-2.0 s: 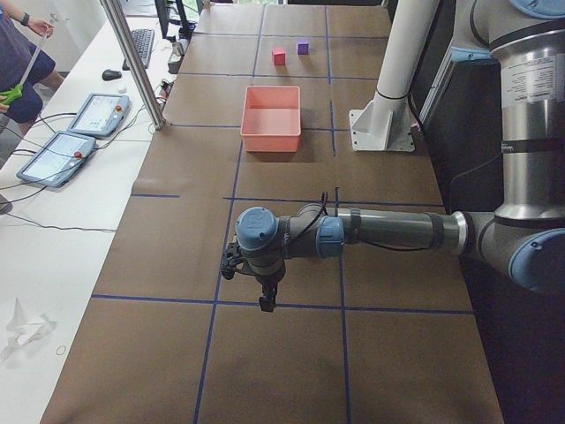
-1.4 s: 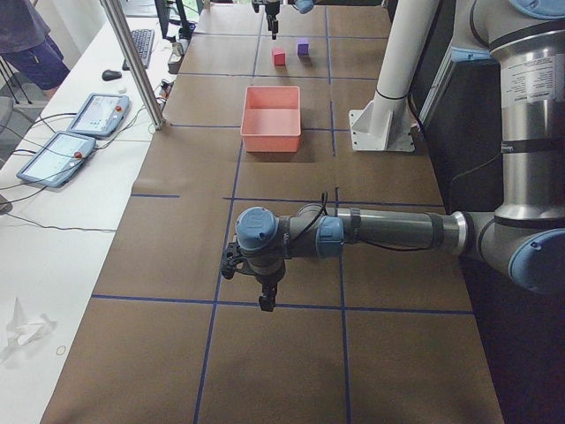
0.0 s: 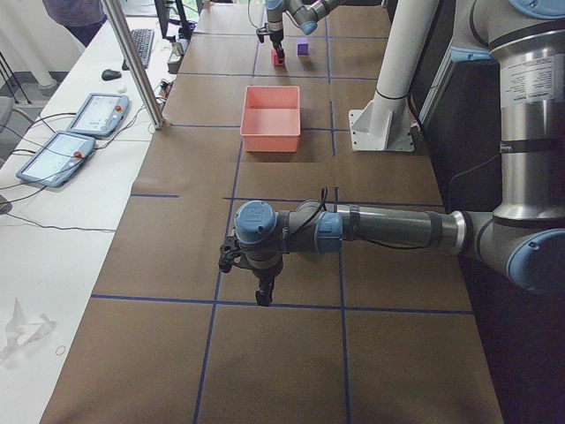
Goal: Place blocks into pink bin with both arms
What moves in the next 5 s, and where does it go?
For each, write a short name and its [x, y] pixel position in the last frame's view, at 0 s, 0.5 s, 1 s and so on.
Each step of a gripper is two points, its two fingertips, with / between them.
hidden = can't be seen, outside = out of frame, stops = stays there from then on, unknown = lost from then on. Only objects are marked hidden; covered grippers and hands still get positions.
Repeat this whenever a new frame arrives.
red block: [278, 57] [278, 68] [277, 80] [276, 91] [272, 107] [270, 114] [270, 114] [270, 114] hidden hidden hidden
orange block: hidden hidden hidden [259, 227] [259, 227] [259, 227] [259, 227] [259, 227] [254, 204] [249, 179] [248, 155]
robot's left gripper: [268, 298]/[275, 268] [243, 271]/[255, 242] [236, 259]/[249, 232] [243, 241]/[255, 216] [247, 228]/[261, 207] [249, 225]/[264, 207] [248, 229]/[263, 212] [253, 231]/[268, 214] [258, 230]/[268, 218] [250, 204]/[258, 193] [247, 150]/[251, 139]
robot's right gripper: [282, 63]/[279, 57] [271, 66]/[269, 60] [265, 81]/[266, 74] [276, 100]/[279, 92] [277, 98]/[280, 87] [278, 89]/[280, 78] [279, 87]/[281, 76] [280, 87]/[282, 76] [277, 85]/[278, 73] [270, 70]/[269, 59] [276, 46]/[271, 36]

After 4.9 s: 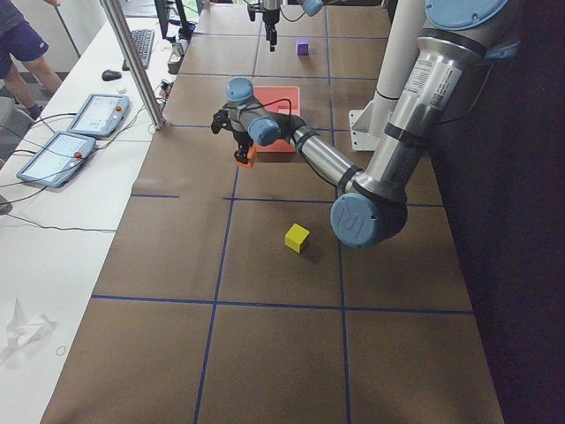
purple block: [302, 47] [302, 47] [302, 47] [302, 47] [302, 47] [302, 47] [299, 52] [293, 61] [287, 71] [285, 80] [286, 90]
orange block: [245, 157] [263, 145] [280, 133] [275, 134] [273, 135] [273, 135] hidden hidden hidden hidden hidden
robot's left gripper: [246, 160]/[250, 149] [262, 120]/[264, 108] [268, 115]/[270, 98] [269, 114]/[271, 96] [270, 112]/[272, 95] [270, 113]/[272, 96] [271, 120]/[274, 102] [262, 141]/[271, 125] [249, 169]/[262, 152] [249, 183]/[263, 165] [253, 207]/[269, 189]
robot's right gripper: [274, 50]/[270, 40] [286, 34]/[281, 25] [299, 34]/[294, 26] [301, 41]/[297, 33] [304, 46]/[300, 38] [306, 50]/[303, 44] [301, 51]/[299, 46] [282, 58]/[281, 53] [282, 73]/[283, 67] [290, 86]/[292, 75] [286, 77]/[287, 65]

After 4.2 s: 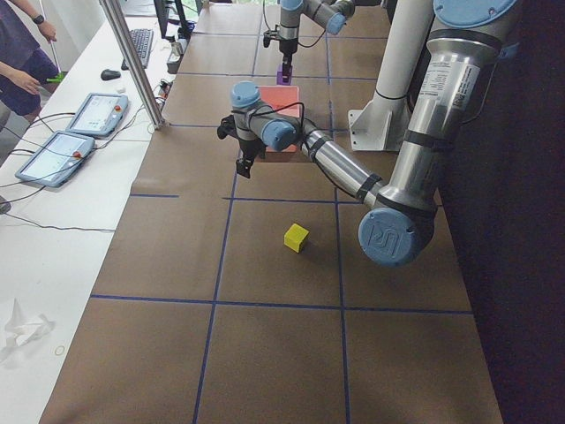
purple block: [284, 75] [285, 85] [287, 94] [288, 104] stops
yellow block: [297, 238] [297, 238] [297, 238] [297, 238] [297, 238] [297, 238] [290, 224] [278, 201] [266, 177] [263, 130] [265, 109]
robot's left gripper: [248, 177]/[262, 159] [250, 192]/[265, 174] [259, 221]/[274, 202] [270, 240]/[282, 219] [286, 240]/[297, 219] [294, 244]/[305, 224] [298, 245]/[308, 226] [296, 231]/[303, 219] [268, 189]/[274, 177] [258, 131]/[261, 120] [273, 103]/[273, 94]
robot's right gripper: [286, 82]/[288, 74] [290, 84]/[292, 72] [282, 69]/[282, 58] [279, 63]/[280, 52] [280, 62]/[280, 51] [281, 62]/[281, 51] [282, 62]/[282, 50] [278, 54]/[276, 43] [275, 35]/[271, 25] [279, 13]/[274, 4] [290, 2]/outside

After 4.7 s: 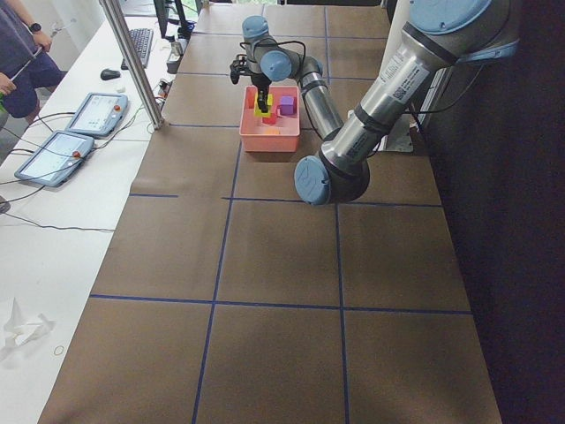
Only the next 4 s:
yellow block: [263, 105] [268, 113] [272, 121] stops
robot's left gripper: [266, 113]/[267, 103] [276, 101]/[276, 89] [272, 116]/[277, 100] [244, 161]/[256, 144] [234, 234]/[250, 211] [262, 288]/[272, 259] [266, 297]/[274, 267] stops
robot's right gripper: [285, 5]/outside [293, 2]/outside outside outside outside stops

